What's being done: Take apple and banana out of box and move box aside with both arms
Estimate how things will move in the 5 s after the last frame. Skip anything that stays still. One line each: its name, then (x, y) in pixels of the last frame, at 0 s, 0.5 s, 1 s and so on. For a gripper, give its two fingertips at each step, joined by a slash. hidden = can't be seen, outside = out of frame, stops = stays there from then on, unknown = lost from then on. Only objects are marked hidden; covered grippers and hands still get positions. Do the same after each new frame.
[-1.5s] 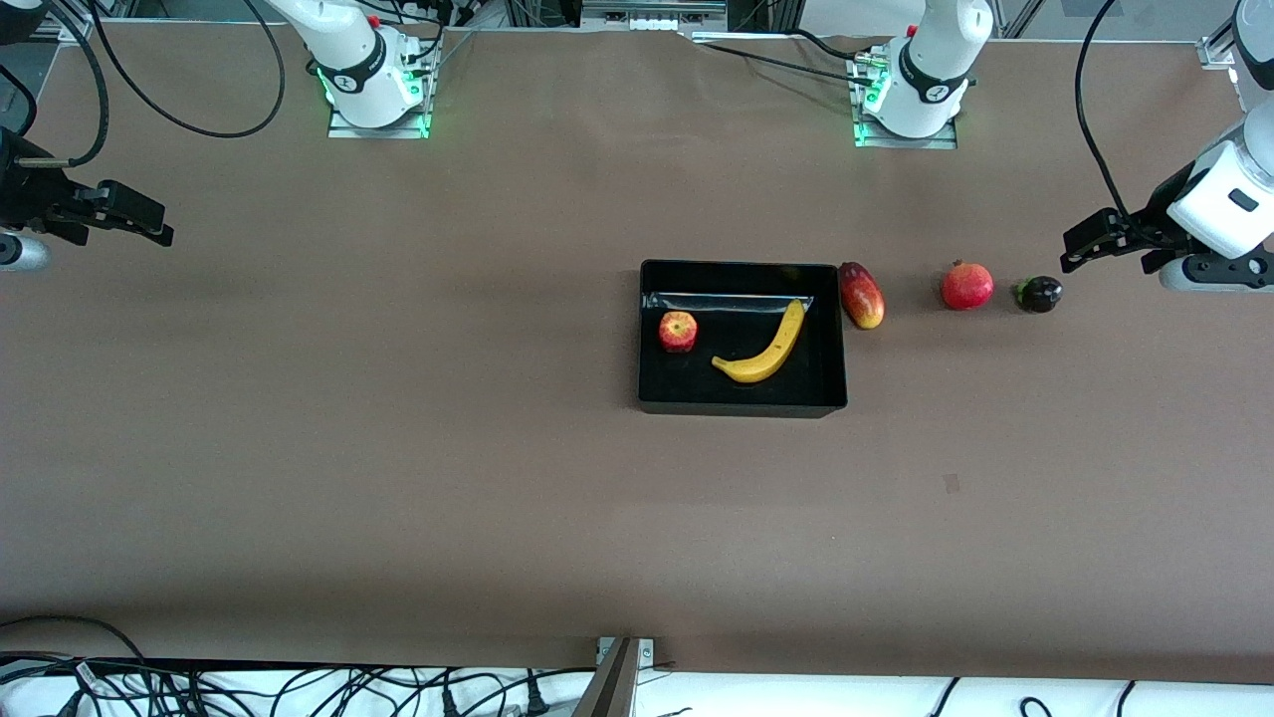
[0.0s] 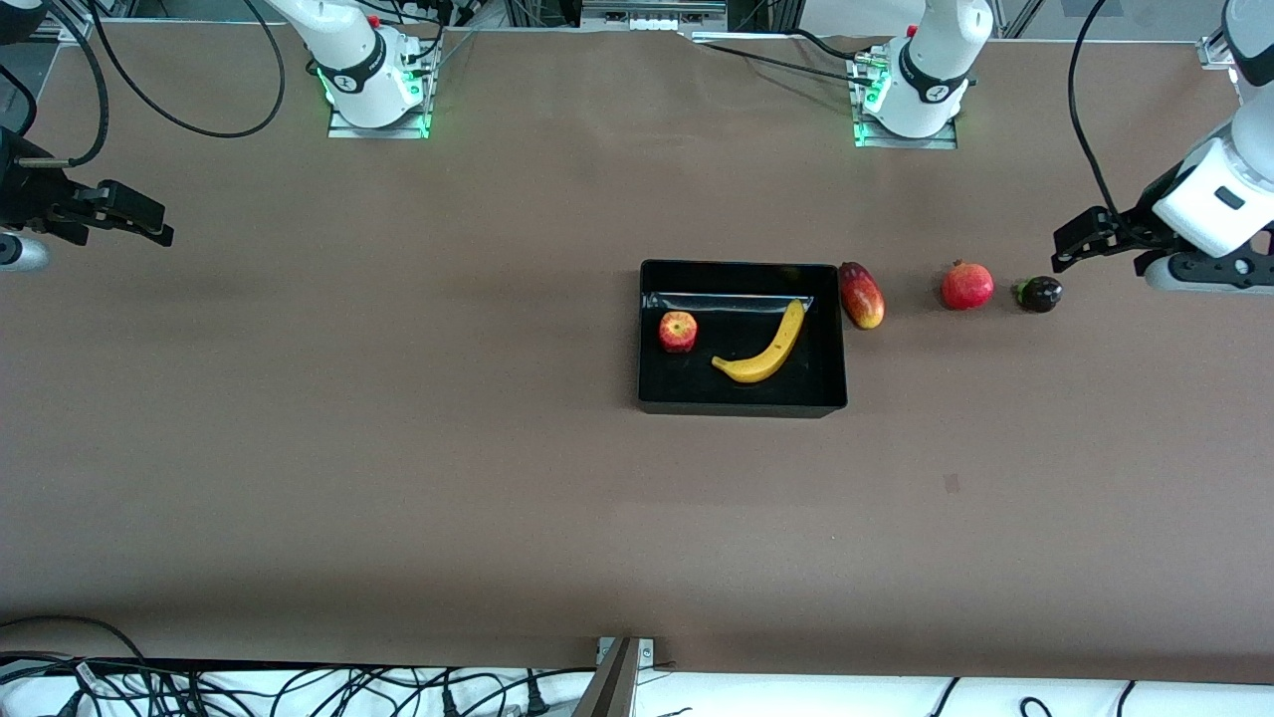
robot's left gripper: (1057, 266)/(1132, 269) (983, 268)/(1056, 277) (858, 265)/(928, 269) (746, 284)/(809, 283) (678, 295)/(734, 293) (651, 302)/(705, 301) (661, 313)/(714, 316) (656, 322)/(707, 328) (663, 327)/(699, 332) (664, 327)/(698, 333) (713, 334)/(751, 338)

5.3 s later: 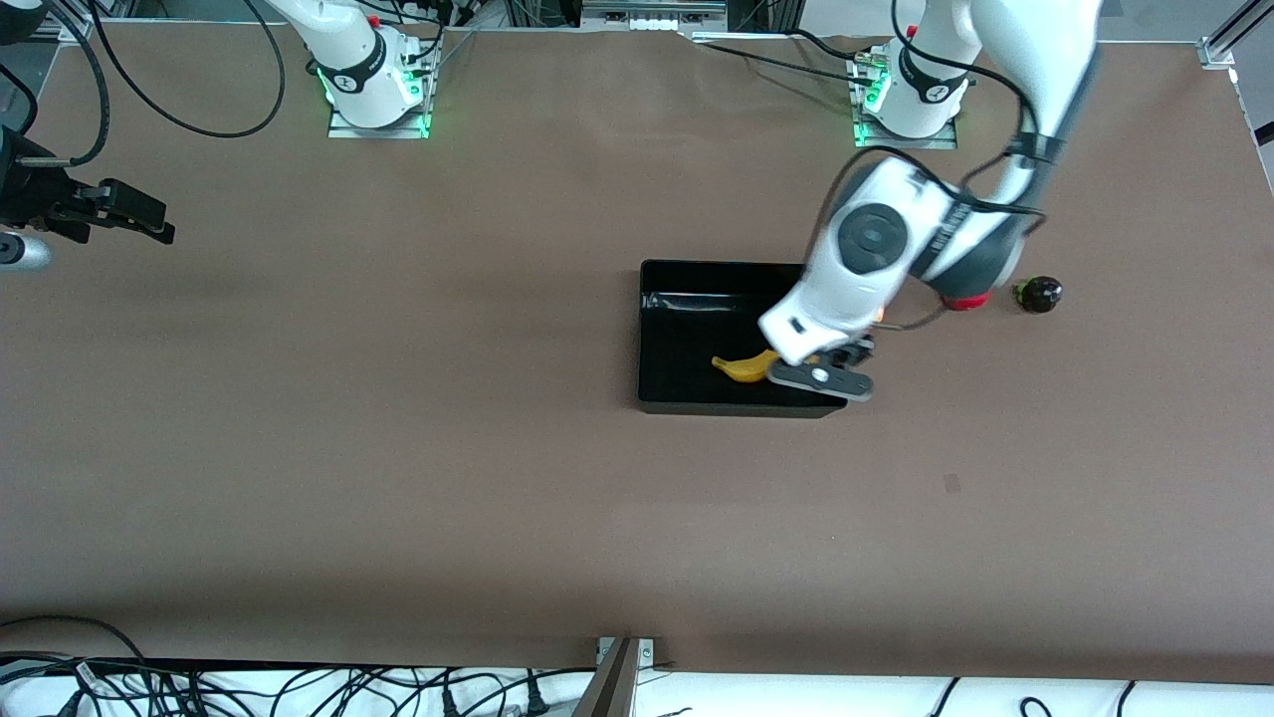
robot's left gripper: (782, 353)/(821, 361) (884, 379)/(921, 393) (905, 394)/(939, 410) (901, 392)/(942, 412) (848, 349)/(900, 374) (765, 309)/(811, 340) (752, 315)/(792, 347) (742, 315)/(779, 347) (751, 330)/(766, 343) (753, 333)/(767, 345) (790, 324)/(805, 336)

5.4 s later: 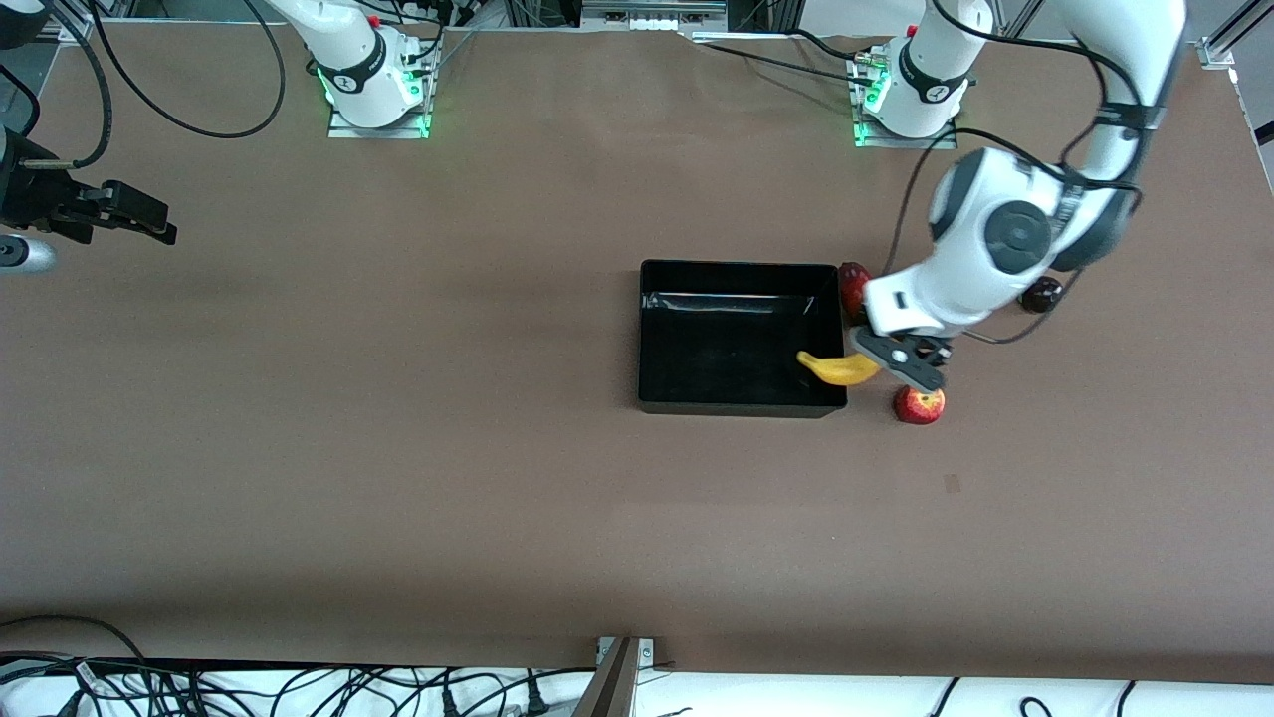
yellow banana: (850, 358) (957, 376) (989, 384) stops
black plastic box: (742, 337) (742, 337) (742, 337) (742, 337) (740, 339) (722, 343) (573, 352) (424, 360) (363, 346) stops
robot's left gripper: (872, 345)/(889, 356) (976, 371)/(993, 382) (993, 386)/(1008, 397) (990, 384)/(1004, 395) (995, 389)/(1009, 403) (1009, 383)/(1047, 417) (1041, 334)/(1099, 375) (1027, 261)/(1102, 281) (1046, 238)/(1127, 250) (1045, 243)/(1122, 250) (1060, 245)/(1137, 250)
robot's right gripper: (93, 236)/(170, 237) (251, 253)/(322, 241) (483, 280)/(545, 280) (612, 320)/(664, 320) (639, 330)/(656, 329) (629, 332)/(632, 331) (487, 348)/(490, 348) (321, 351)/(324, 351) (276, 334)/(279, 334) (276, 319)/(284, 320) (219, 333)/(270, 332)

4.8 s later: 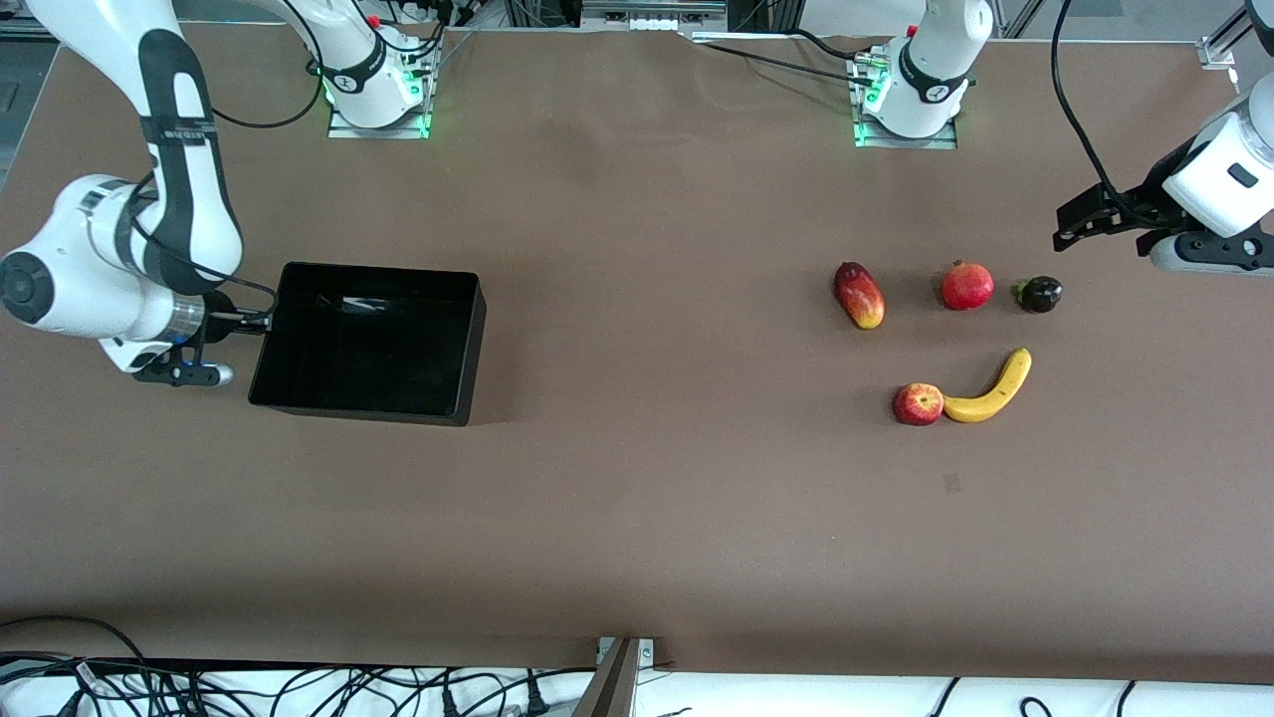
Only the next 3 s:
robot's right gripper: (254, 325)/(287, 327) (150, 309)/(221, 302) (102, 274)/(182, 266) (86, 258)/(165, 253) (60, 224)/(137, 229) (76, 229)/(150, 237) (76, 231)/(151, 238)

